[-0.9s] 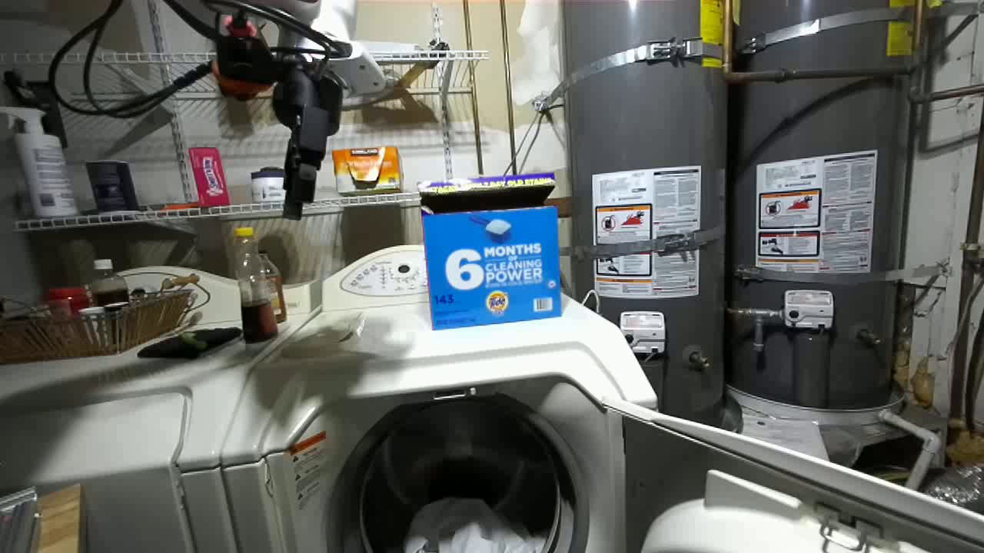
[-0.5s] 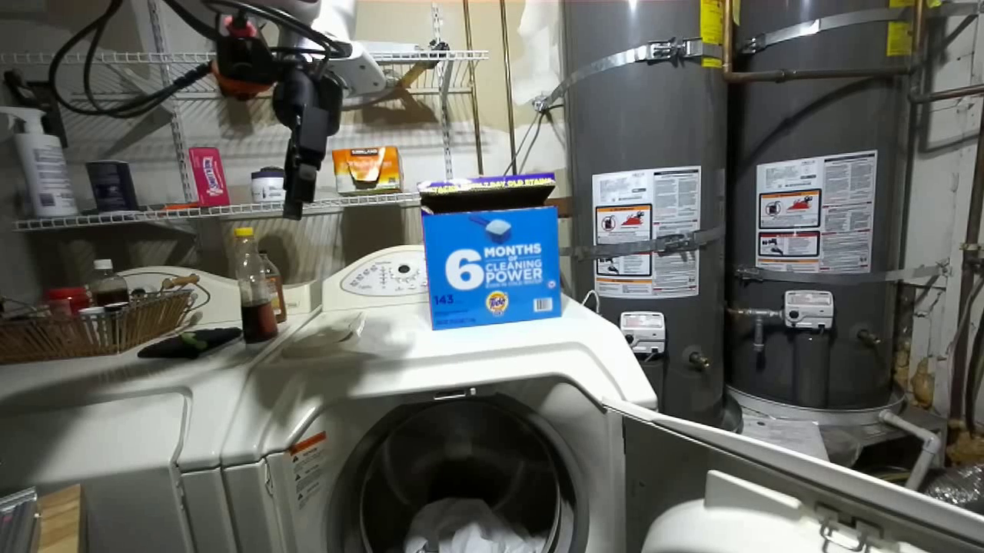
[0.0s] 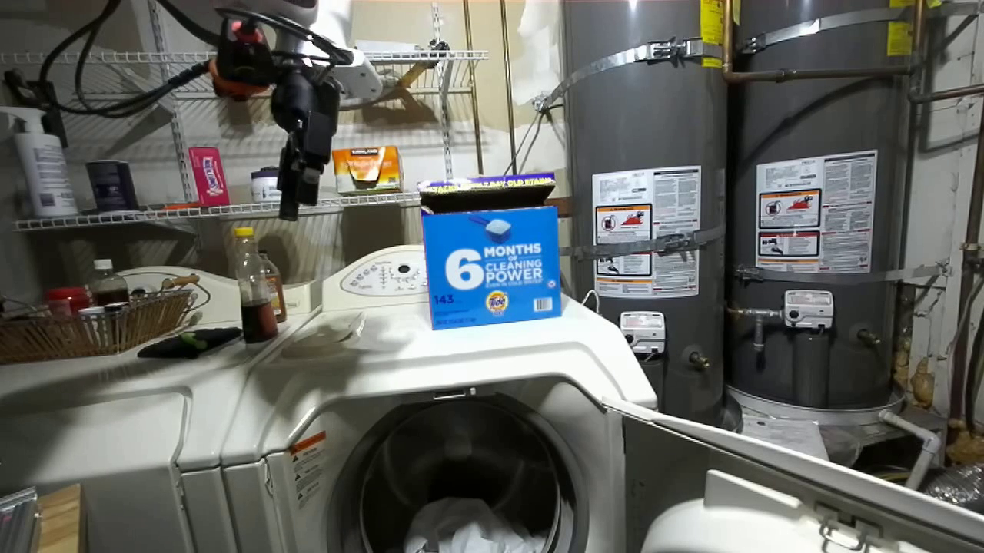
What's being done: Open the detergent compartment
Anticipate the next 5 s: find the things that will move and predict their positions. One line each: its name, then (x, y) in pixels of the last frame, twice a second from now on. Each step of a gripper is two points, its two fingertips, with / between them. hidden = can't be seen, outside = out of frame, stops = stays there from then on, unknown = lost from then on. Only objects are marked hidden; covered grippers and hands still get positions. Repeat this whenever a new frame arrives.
gripper: (306, 206)/(290, 221) (319, 225)/(283, 236) (358, 246)/(311, 253) (358, 250)/(309, 257) (355, 260)/(306, 265) (351, 287)/(302, 286) (355, 304)/(309, 300) (357, 320)/(313, 313) (354, 329)/(311, 321) (351, 333)/(308, 324) (338, 325)/(295, 313)

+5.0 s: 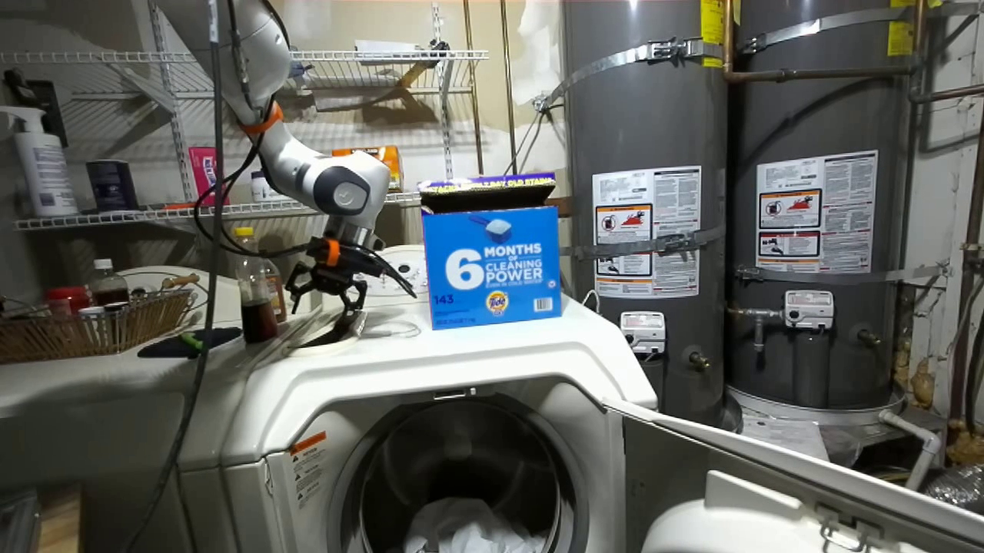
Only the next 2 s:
white detergent compartment lid: (315, 324) (299, 318) (283, 320) (279, 327) (275, 333)
yellow-capped bottle of dark liquid: (254, 287) (253, 288) (251, 293) (248, 304) (246, 313)
gripper: (338, 325)/(295, 313) (305, 309)/(261, 298) (290, 294)/(244, 283) (292, 286)/(245, 275) (314, 274)/(267, 272)

